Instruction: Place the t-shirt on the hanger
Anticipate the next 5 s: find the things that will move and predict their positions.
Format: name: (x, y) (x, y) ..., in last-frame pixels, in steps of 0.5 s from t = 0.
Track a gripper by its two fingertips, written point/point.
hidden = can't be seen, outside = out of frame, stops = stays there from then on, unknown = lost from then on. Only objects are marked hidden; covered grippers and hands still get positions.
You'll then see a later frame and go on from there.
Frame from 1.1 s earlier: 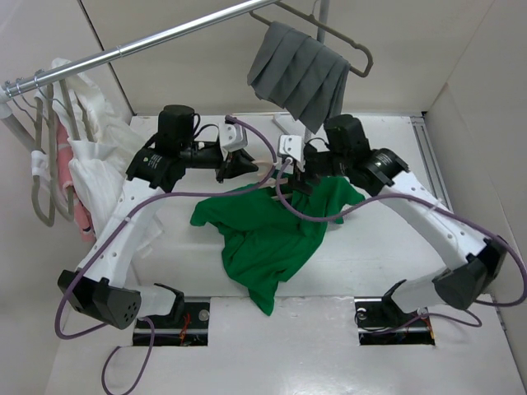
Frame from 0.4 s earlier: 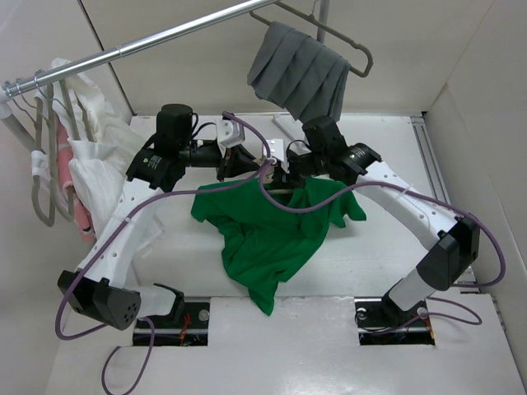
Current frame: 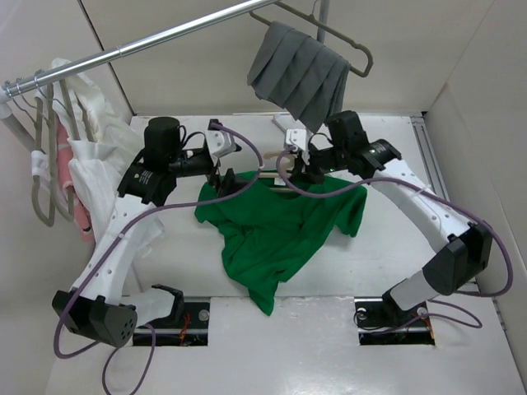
green t-shirt: (275, 226) (293, 208) (292, 141) (278, 91) (270, 75) (268, 79) (284, 105) (291, 110) stops
beige hanger: (284, 177) (307, 154) (310, 71) (293, 27) (282, 13) (277, 21) (283, 38) stops
robot's left gripper: (241, 148)/(252, 182) (222, 152)/(237, 181) (217, 143)/(237, 175) (217, 153)/(237, 183) (216, 156)/(235, 187) (215, 161)/(235, 191) (215, 166)/(235, 195) (208, 182)/(230, 207) (197, 202)/(222, 220) (188, 196)/(215, 212) (188, 196)/(215, 212)
robot's right gripper: (289, 179)/(289, 178) (313, 166)/(313, 165) (314, 74)/(315, 73) (289, 39)/(290, 39) (280, 22)/(281, 22) (262, 35)/(281, 28) (290, 63)/(322, 48) (325, 115)/(359, 95) (340, 226)/(366, 217) (346, 223)/(372, 217) (347, 216)/(374, 208)

